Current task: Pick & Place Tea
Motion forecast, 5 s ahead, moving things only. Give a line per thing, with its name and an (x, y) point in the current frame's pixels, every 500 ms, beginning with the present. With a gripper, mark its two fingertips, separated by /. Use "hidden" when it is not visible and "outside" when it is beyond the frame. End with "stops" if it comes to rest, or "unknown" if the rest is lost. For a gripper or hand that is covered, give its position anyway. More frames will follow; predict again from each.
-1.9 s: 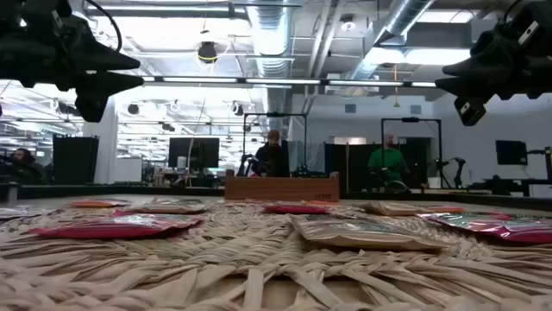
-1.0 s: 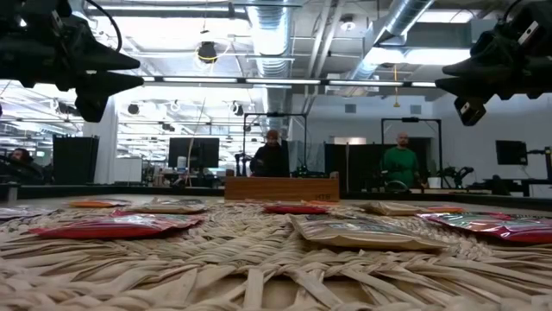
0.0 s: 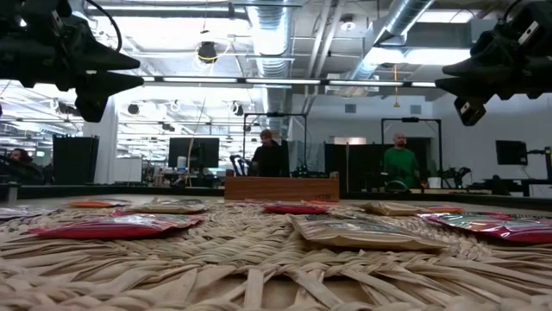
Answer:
orange tea packet: (440, 210) (440, 210) (440, 210) (440, 210) (440, 210) (440, 210) (440, 210) (439, 208) (436, 206) (430, 202) (398, 175)
robot's right gripper: (442, 73)/(436, 83) (442, 71)/(435, 82) (441, 60)/(435, 72) (424, 106)/(423, 112) (424, 155)/(425, 160) (435, 182)/(440, 189) (422, 185)/(423, 189) (437, 214)/(436, 214) (434, 212)/(433, 212) (436, 211)/(436, 211) (409, 180)/(409, 180)

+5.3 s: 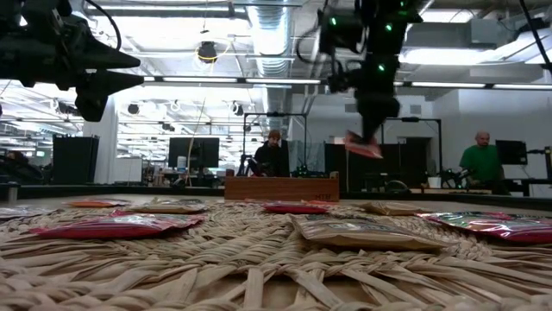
orange tea packet: (363, 145) (332, 107) (317, 104) (318, 128) (318, 153) (318, 164) (317, 164) (315, 168) (314, 178) stops
robot's right gripper: (363, 142)/(363, 142) (335, 103)/(335, 103) (320, 107)/(321, 107) (316, 147)/(316, 147) (319, 157)/(319, 157) (318, 160)/(318, 160) (318, 162)/(318, 162) (317, 163)/(317, 161) (320, 158)/(320, 153) (327, 115)/(327, 112) (326, 134)/(324, 133)

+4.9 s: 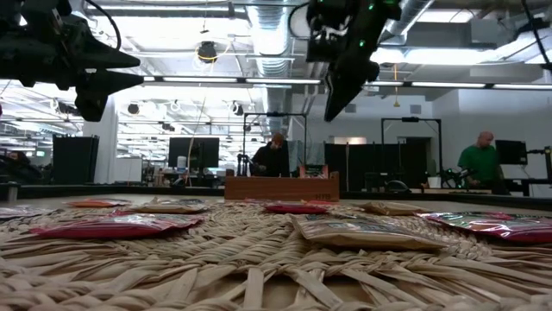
orange tea packet: (321, 203) (321, 203) (321, 203) (321, 203) (321, 203) (321, 202) (322, 201) (324, 192) (318, 163) (313, 144) (313, 144)
robot's right gripper: (327, 122)/(326, 122) (325, 150)/(321, 151) (321, 156)/(316, 157) (319, 178)/(315, 179) (319, 192)/(316, 192) (322, 206)/(320, 205) (324, 206)/(324, 206) (327, 201)/(327, 201) (318, 158)/(318, 158) (317, 134)/(317, 134) (313, 124)/(313, 124)

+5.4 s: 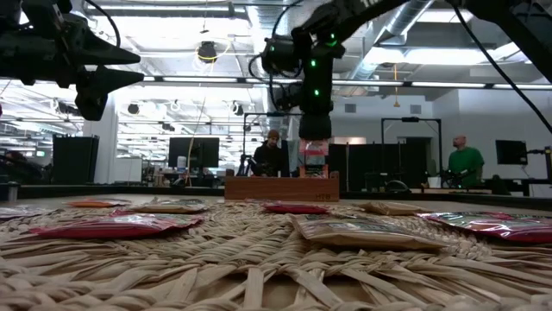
orange tea packet: (314, 144) (314, 158) (315, 167) (315, 168) (315, 170) (315, 174) (315, 177) stops
robot's right gripper: (315, 139)/(315, 139) (315, 153)/(315, 153) (317, 156)/(317, 156) (315, 158)/(315, 158) (315, 159)/(315, 158) (315, 160)/(315, 157) (342, 122)/(342, 119) (416, 61)/(414, 64) (453, 59)/(449, 63) (476, 100)/(472, 105) (470, 99)/(467, 104)

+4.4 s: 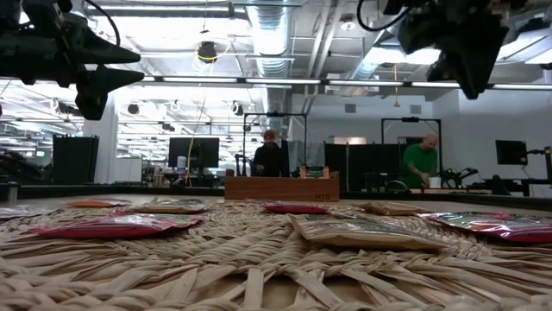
orange tea packet: hidden hidden hidden hidden hidden hidden hidden (526, 217) (523, 212) (447, 128) (391, 77)
robot's right gripper: (478, 94)/(474, 100) (470, 100)/(467, 105) (472, 96)/(466, 105) (511, 133)/(494, 143) (538, 171)/(519, 177) (534, 203)/(518, 206) (534, 227)/(522, 225) (530, 227)/(526, 226) (517, 210)/(517, 210) (442, 129)/(442, 129) (383, 63)/(383, 63)

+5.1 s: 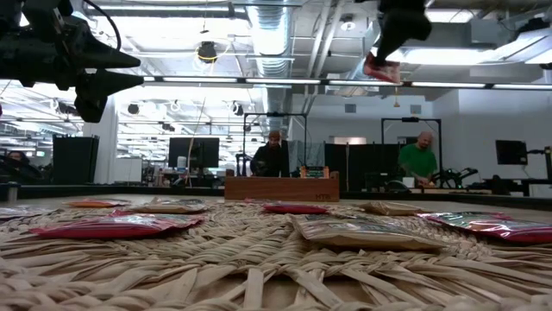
orange tea packet: (381, 68) (339, 74) (320, 119) (314, 146) (317, 161) (317, 167) (317, 168) (316, 171) (316, 178) stops
robot's right gripper: (377, 64)/(377, 64) (335, 69)/(335, 69) (308, 119)/(308, 119) (307, 151)/(307, 151) (314, 163)/(314, 163) (313, 164)/(313, 164) (313, 166)/(313, 166) (311, 167)/(311, 166) (314, 160)/(313, 153) (347, 109)/(343, 103) (388, 85)/(388, 84)

